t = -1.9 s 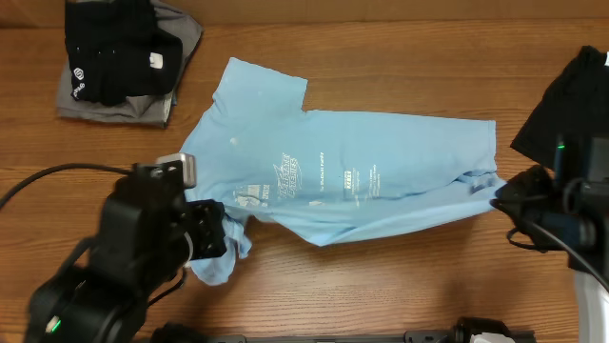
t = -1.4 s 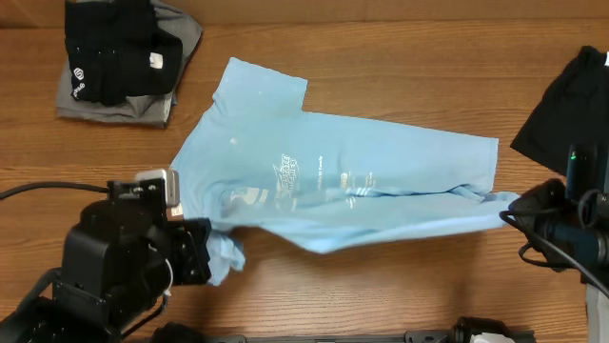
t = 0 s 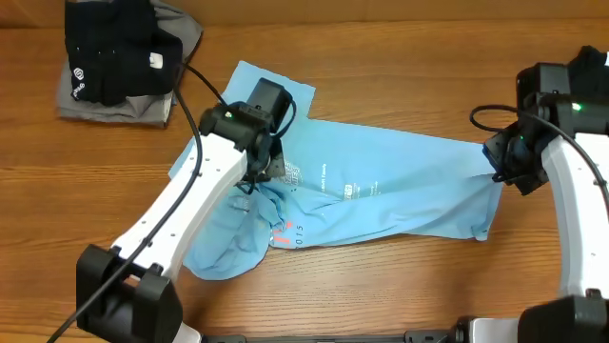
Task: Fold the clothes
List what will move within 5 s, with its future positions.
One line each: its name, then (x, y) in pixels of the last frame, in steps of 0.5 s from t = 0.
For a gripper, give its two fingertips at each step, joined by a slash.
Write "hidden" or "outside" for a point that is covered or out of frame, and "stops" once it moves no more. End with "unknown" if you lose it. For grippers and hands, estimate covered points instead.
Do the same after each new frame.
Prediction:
robot's left gripper: (257, 173)/(257, 173) (237, 147)/(238, 147) (211, 165)/(253, 158) (258, 191)/(292, 197) (262, 210)/(290, 212) (267, 215)/(282, 216) (252, 215)/(253, 215) (211, 177)/(211, 177) (137, 184)/(166, 173) (175, 190)/(205, 182) (237, 231)/(237, 231)
robot's right gripper: (503, 174)/(503, 174) (496, 168)/(497, 168) (472, 162)/(506, 198) (453, 158)/(489, 192) (451, 160)/(489, 193) (451, 161)/(489, 194) (451, 161)/(489, 194) (448, 169)/(486, 202) (448, 169)/(486, 201) (448, 180)/(486, 210) (451, 212)/(453, 214)

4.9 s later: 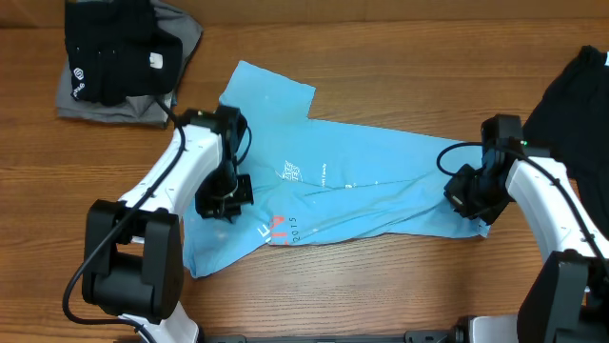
robot's left gripper: (233, 223)/(233, 223) (240, 236)/(240, 236) (236, 234)/(236, 234) (237, 237)/(237, 237) (229, 239)/(229, 239) (205, 241)/(206, 240) (189, 247)/(189, 247) (202, 204)/(203, 203) (218, 211)/(220, 210) stops
robot's right gripper: (453, 209)/(455, 210) (449, 210)/(449, 210) (456, 219)/(456, 219) (459, 221)/(459, 221) (461, 221)/(461, 221) (475, 228)/(475, 228) (494, 234)/(494, 234) (458, 207)/(466, 214) (446, 179)/(469, 200) (453, 170)/(475, 192) (463, 184)/(464, 185)

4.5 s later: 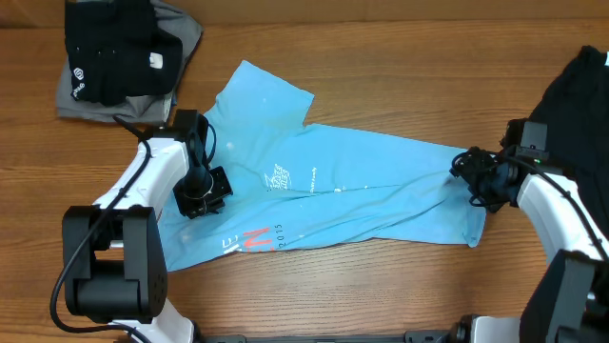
robot's left gripper: (218, 212)/(220, 211) (218, 213)/(220, 212) (217, 212)/(221, 211) (214, 212)/(214, 212) (211, 179)/(212, 178) (211, 177)/(214, 176) (211, 177)/(214, 175) (214, 172)/(215, 172) (230, 185)/(230, 185) (239, 184)/(239, 184) (237, 186)/(238, 186)
robot's right gripper: (453, 170)/(475, 192) (463, 184)/(464, 185) (474, 201)/(474, 201) (488, 226)/(488, 226) (489, 246)/(490, 246) (489, 242)/(490, 242) (497, 237)/(497, 237) (476, 207)/(497, 244) (475, 226)/(492, 248) (454, 252)/(454, 252) (452, 253)/(452, 253)

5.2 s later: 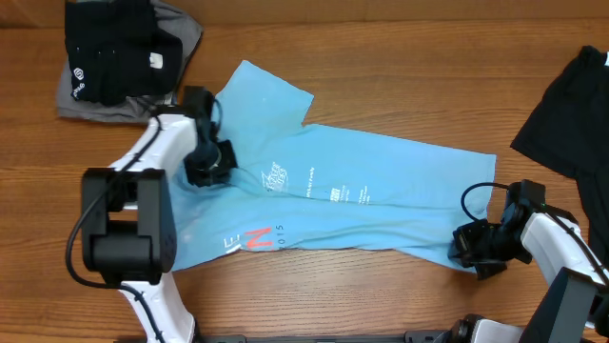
light blue t-shirt: (306, 185) (287, 176) (287, 176) (287, 176) (287, 176) (295, 179) (306, 182) stops
robot's left gripper: (223, 180)/(226, 178) (199, 164)/(204, 162) (187, 147)/(200, 140) (193, 156)/(235, 138) (193, 157)/(234, 139) (193, 158)/(234, 140) (192, 157)/(234, 140) (192, 158)/(234, 140) (211, 160)/(237, 152) (247, 169)/(247, 169) (249, 175)/(249, 175)
robot's right gripper: (451, 260)/(451, 260) (471, 272)/(471, 272) (464, 237)/(467, 242) (437, 205)/(456, 225) (441, 225)/(442, 225) (459, 229)/(459, 229) (491, 234)/(492, 235) (486, 208)/(525, 244) (452, 222)/(461, 228) (436, 254)/(436, 254) (433, 254)/(433, 254)

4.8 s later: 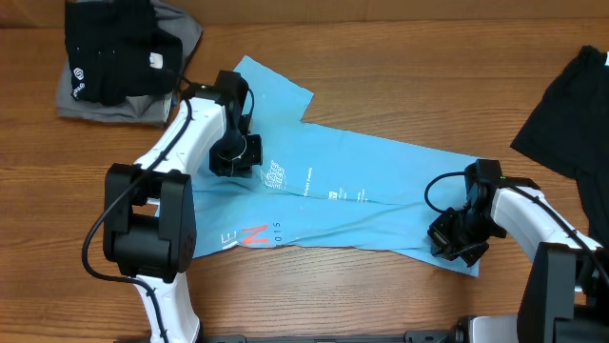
light blue t-shirt: (309, 183) (309, 183) (309, 181) (303, 178) (295, 175) (290, 173) (291, 175) stops
robot's left gripper: (250, 175)/(250, 175) (243, 185)/(243, 185) (245, 179)/(248, 178) (213, 168)/(221, 162) (221, 159)/(229, 155) (223, 154)/(262, 143) (221, 156)/(262, 145) (215, 160)/(258, 149) stops
robot's right gripper: (434, 254)/(434, 254) (433, 254)/(433, 254) (434, 265)/(434, 265) (443, 271)/(443, 271) (454, 243)/(454, 243) (427, 235)/(427, 235) (418, 250)/(418, 250) (446, 261)/(446, 261) (476, 258)/(476, 258) (438, 229)/(438, 229) (419, 239)/(419, 239)

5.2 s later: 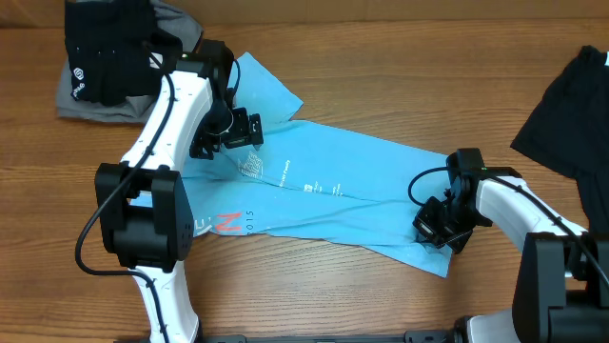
light blue t-shirt: (294, 177) (299, 180) (308, 186) (314, 190) stops
robot's left gripper: (214, 158)/(257, 147) (214, 159)/(257, 148) (215, 155)/(258, 145) (239, 114)/(279, 107) (238, 61)/(280, 57) (242, 64)/(281, 62) (240, 76)/(278, 74) (240, 77)/(265, 76) (237, 77)/(267, 77) (246, 78)/(263, 81) (235, 76)/(263, 81)
robot's right gripper: (419, 242)/(419, 242) (430, 251)/(430, 251) (474, 255)/(474, 255) (493, 229)/(495, 232) (484, 157)/(509, 197) (479, 160)/(508, 198) (468, 160)/(501, 194) (472, 163)/(506, 196) stops

